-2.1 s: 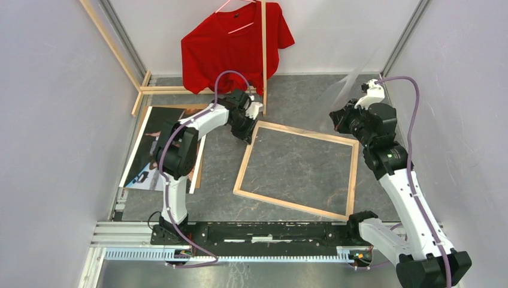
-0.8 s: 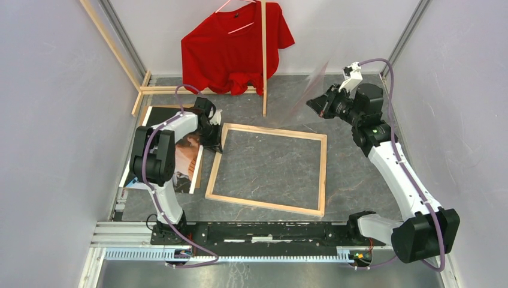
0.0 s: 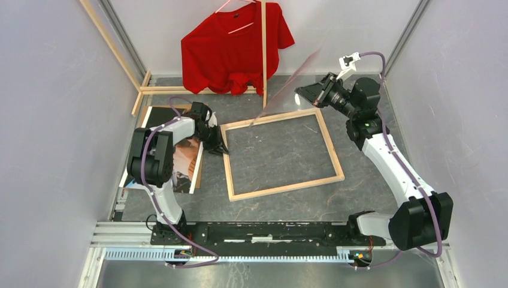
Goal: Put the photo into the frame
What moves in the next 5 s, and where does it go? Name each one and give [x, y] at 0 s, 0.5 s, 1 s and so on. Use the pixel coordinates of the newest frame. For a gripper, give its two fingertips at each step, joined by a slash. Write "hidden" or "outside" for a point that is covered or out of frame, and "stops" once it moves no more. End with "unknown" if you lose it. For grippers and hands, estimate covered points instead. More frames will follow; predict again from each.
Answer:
wooden picture frame: [279, 153] [275, 169] stops
clear plastic sheet: [291, 82] [272, 97] [252, 112] [258, 148] [271, 170] [272, 170] [272, 168] [270, 167] [269, 165] [270, 165] [273, 166]
robot's left gripper: [225, 154]/[228, 153] [216, 152]/[230, 151] [167, 121]/[184, 115] [168, 135]/[184, 131] [189, 149]/[203, 154] [191, 153]/[204, 160] [192, 152]/[204, 159] [192, 152]/[204, 159] [192, 152]/[204, 159] [192, 145]/[207, 154] [198, 143]/[212, 151]
robot's right gripper: [297, 89]/[297, 89] [286, 99]/[286, 99] [258, 109]/[258, 109] [272, 149]/[272, 149] [283, 173]/[289, 174] [294, 173]/[303, 175] [292, 157]/[301, 160] [285, 155]/[291, 157] [284, 150]/[285, 152] [293, 152]/[293, 152] [307, 158]/[307, 158]

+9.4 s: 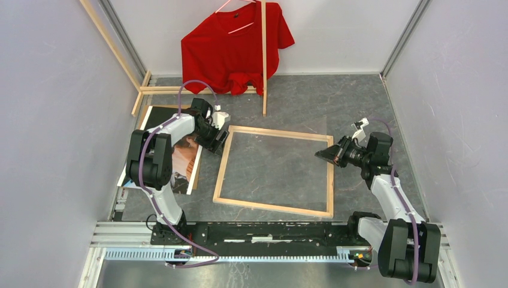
robot's right gripper: [316, 153]/[316, 153] [315, 157]/[315, 157] [314, 156]/[314, 156] [314, 154]/[314, 154] [314, 151]/[314, 151] [310, 153]/[310, 153] [310, 156]/[310, 157] [313, 167]/[314, 167] [313, 168]/[313, 168] [309, 157]/[309, 157] [310, 147]/[310, 147]

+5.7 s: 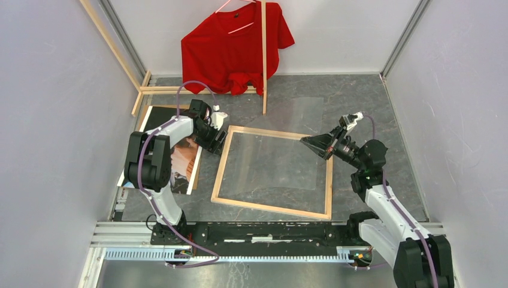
clear plastic sheet: [277, 146] [272, 145] [270, 150] [272, 159] [273, 166] [274, 167] stops
robot's left gripper: [209, 147]/[220, 154] [196, 146]/[208, 149] [198, 143]/[210, 146] [197, 147]/[209, 151] [208, 149]/[219, 155] stops
robot's right gripper: [301, 139]/[301, 139] [292, 135]/[292, 135] [285, 144]/[285, 144] [295, 157]/[295, 157] [301, 161]/[301, 161] [306, 163]/[306, 163] [309, 165]/[309, 165] [310, 167]/[310, 167] [311, 167]/[311, 167] [312, 165]/[312, 165] [313, 162]/[313, 162]

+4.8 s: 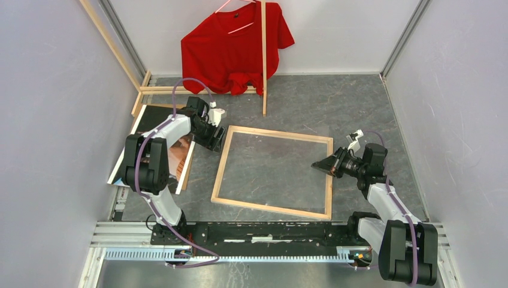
clear plastic sheet: [278, 169] [278, 166] [278, 163] [278, 162] [275, 160] [272, 153] [269, 147] [264, 149] [264, 154] [270, 164] [273, 168]
robot's left gripper: [208, 145]/[220, 151] [211, 148]/[222, 154] [211, 148]/[221, 154] [211, 148]/[221, 154] [211, 148]/[221, 154] [211, 149]/[222, 154] [206, 148]/[216, 152] [202, 143]/[212, 146] [197, 140]/[207, 142] [204, 146]/[214, 150] [210, 147]/[220, 152]
robot's right gripper: [313, 164]/[313, 164] [311, 157]/[311, 157] [308, 155]/[308, 155] [308, 157]/[308, 157] [305, 154]/[305, 154] [296, 146]/[296, 146] [291, 138]/[291, 138] [283, 138]/[283, 138] [286, 146]/[286, 146] [296, 158]/[296, 158] [302, 166]/[302, 166]

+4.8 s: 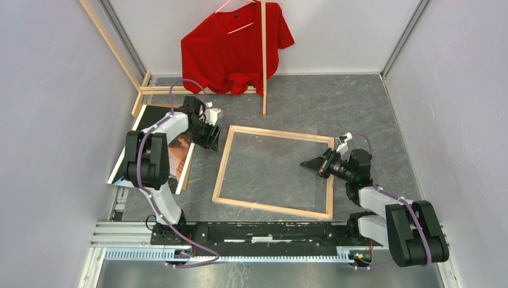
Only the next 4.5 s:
robot's right gripper: [301, 164]/[301, 164] [305, 167]/[305, 167] [307, 169]/[307, 169] [308, 168]/[308, 168] [309, 167]/[309, 167] [309, 167]/[309, 167] [312, 168]/[312, 168] stops

